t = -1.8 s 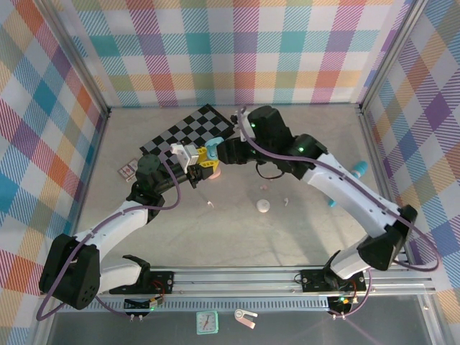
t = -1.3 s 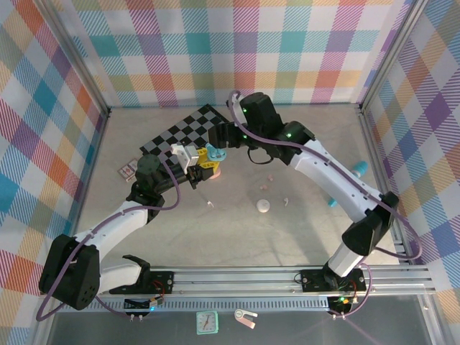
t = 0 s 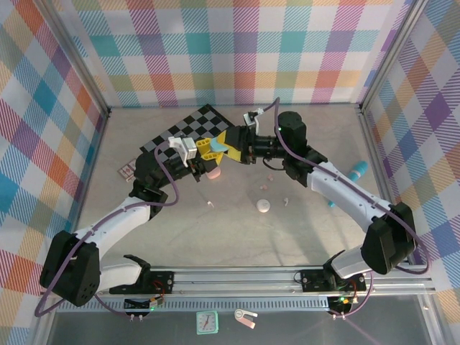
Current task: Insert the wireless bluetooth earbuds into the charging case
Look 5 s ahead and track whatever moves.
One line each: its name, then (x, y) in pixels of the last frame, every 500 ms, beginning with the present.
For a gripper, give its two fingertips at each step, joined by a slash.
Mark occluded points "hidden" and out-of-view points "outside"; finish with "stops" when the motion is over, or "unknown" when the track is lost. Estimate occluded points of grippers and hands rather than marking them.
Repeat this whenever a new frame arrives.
blue charging case: (219, 145) (220, 145) (254, 146) (266, 153) (267, 158) stops
pink charging case: (213, 172) (213, 172) (213, 172) (213, 172) (213, 172) (213, 172) hidden hidden hidden (218, 165) (230, 158)
robot's left gripper: (218, 144)/(222, 151) (220, 144)/(224, 152) (215, 146)/(228, 169) (221, 163)/(235, 186) (214, 165)/(230, 185) (197, 156)/(217, 173) (203, 155)/(219, 170) (203, 166)/(217, 179) (208, 173)/(213, 178) (213, 164)/(218, 170) (230, 159)/(234, 166)
robot's right gripper: (218, 140)/(223, 149) (219, 141)/(220, 145) (247, 140)/(250, 144) (264, 150)/(268, 153) (263, 152)/(269, 157) (276, 148)/(291, 157) (280, 156)/(296, 164) (281, 160)/(298, 168) (281, 160)/(298, 168) (276, 157)/(290, 165) (258, 156)/(267, 165)

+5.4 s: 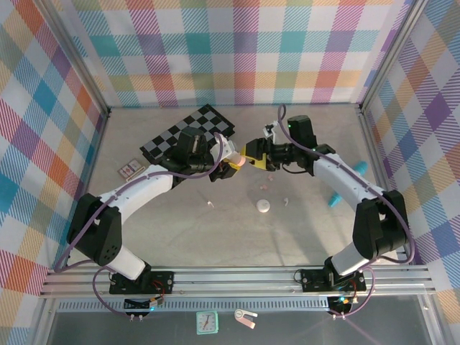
pink charging case: (237, 160) (238, 161) (238, 162) (238, 162) (242, 155) (238, 144) (234, 138) (232, 135) (229, 136) stops
robot's left gripper: (235, 159)/(239, 167) (236, 161)/(239, 169) (235, 161)/(239, 169) (235, 162)/(238, 170) (222, 148)/(233, 167) (218, 130)/(229, 149) (226, 131)/(232, 148) (229, 134)/(233, 148) stops
robot's right gripper: (241, 154)/(249, 162) (237, 160)/(240, 164) (237, 161)/(243, 165) (240, 162)/(242, 163) (246, 154)/(247, 157) (245, 142)/(245, 145) (241, 135)/(241, 138) (238, 137)/(238, 141) (236, 136)/(236, 139) (235, 138)/(234, 141) (234, 139)/(234, 142)

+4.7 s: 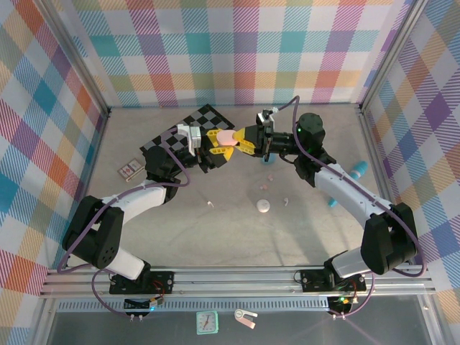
pink charging case: (227, 138) (226, 138) (226, 139) (227, 141) (230, 148) (232, 150) (231, 150) (231, 149) (230, 148) (228, 148) (227, 151)
robot's left gripper: (230, 136)/(233, 148) (230, 136)/(233, 147) (231, 137)/(233, 147) (230, 138)/(232, 147) (234, 149)/(235, 158) (236, 151)/(237, 160) (236, 151)/(237, 159) (236, 153)/(236, 162) (234, 151)/(235, 160) (231, 151)/(232, 160) (229, 153)/(230, 162)
robot's right gripper: (235, 138)/(234, 141) (234, 139)/(234, 143) (234, 138)/(234, 144) (239, 134)/(246, 140) (237, 165)/(248, 142) (236, 156)/(252, 135) (237, 149)/(255, 130) (238, 134)/(258, 117) (250, 137)/(267, 122) (275, 145)/(290, 152) (273, 171)/(283, 176)

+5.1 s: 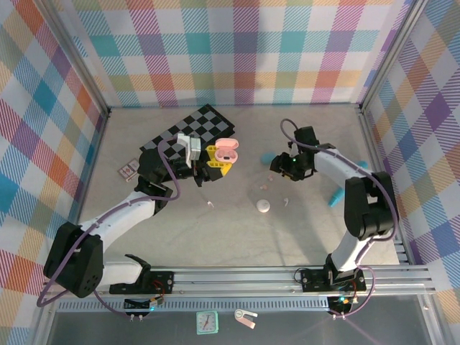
pink charging case: (226, 151) (225, 154) (226, 155) (225, 155) (225, 155) (212, 151) (197, 144) stops
pink earbud: (270, 178) (270, 178) (270, 178) (272, 178) (279, 185) (281, 187) hidden hidden hidden hidden hidden
robot's left gripper: (229, 153)/(230, 162) (227, 156)/(229, 165) (228, 156)/(229, 166) (227, 157)/(229, 166) (227, 157)/(229, 166) (215, 154)/(218, 163) (198, 147)/(202, 155) stops
robot's right gripper: (272, 170)/(281, 175) (265, 173)/(274, 176) (266, 174)/(273, 176) (268, 176)/(271, 176) (275, 184)/(279, 184) (278, 178)/(288, 176) (278, 186)/(286, 182) (278, 187)/(285, 183) (278, 187)/(284, 183) (279, 186)/(282, 183) (275, 181)/(278, 179)

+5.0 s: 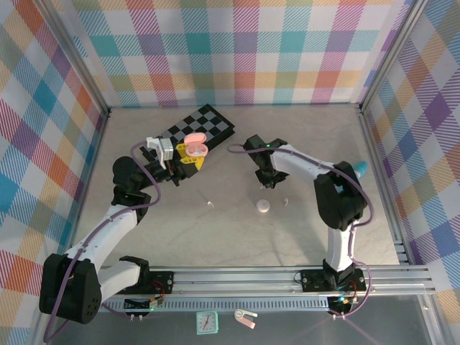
pink charging case: (195, 145) (203, 149) (217, 152) (223, 153) (224, 155) (225, 155) (225, 155) (225, 155) (221, 153) (215, 150) (214, 151)
pink earbud: hidden hidden (257, 169) (243, 162) (236, 160) (231, 160) (230, 161) (228, 161) (226, 158) (219, 156) (218, 157)
robot's left gripper: (198, 148)/(202, 156) (206, 152)/(210, 159) (221, 155)/(223, 162) (226, 156)/(229, 164) (227, 159)/(229, 167) (228, 158)/(230, 167) (228, 158)/(230, 167) (229, 159)/(230, 167) (223, 154)/(225, 162) (216, 152)/(219, 161) (216, 153)/(218, 162)
robot's right gripper: (274, 181)/(278, 179) (269, 171)/(273, 172) (257, 166)/(261, 167) (240, 158)/(243, 158) (234, 157)/(236, 157) (230, 156)/(233, 156) (230, 158)/(233, 158) (229, 158)/(235, 158) (247, 165)/(255, 162) (270, 177)/(279, 182) (261, 187)/(270, 194)

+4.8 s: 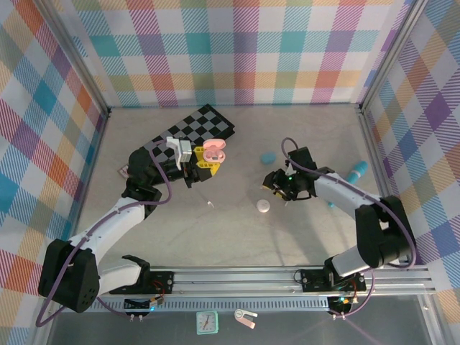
pink charging case: (214, 151) (214, 152) (213, 153) (208, 151) (190, 145) stops
pink earbud: (218, 157) (218, 158) (218, 159) (213, 157) (195, 149) stops
robot's left gripper: (216, 153)/(218, 162) (215, 155)/(217, 163) (215, 155)/(217, 164) (214, 155)/(217, 164) (191, 147)/(196, 154) stops
robot's right gripper: (264, 186)/(273, 192) (259, 184)/(267, 190) (257, 179)/(266, 185) (260, 175)/(269, 179) (257, 182)/(267, 181) (261, 184)/(269, 182) (261, 185)/(267, 183) (253, 184)/(259, 181) (255, 187)/(261, 183) stops

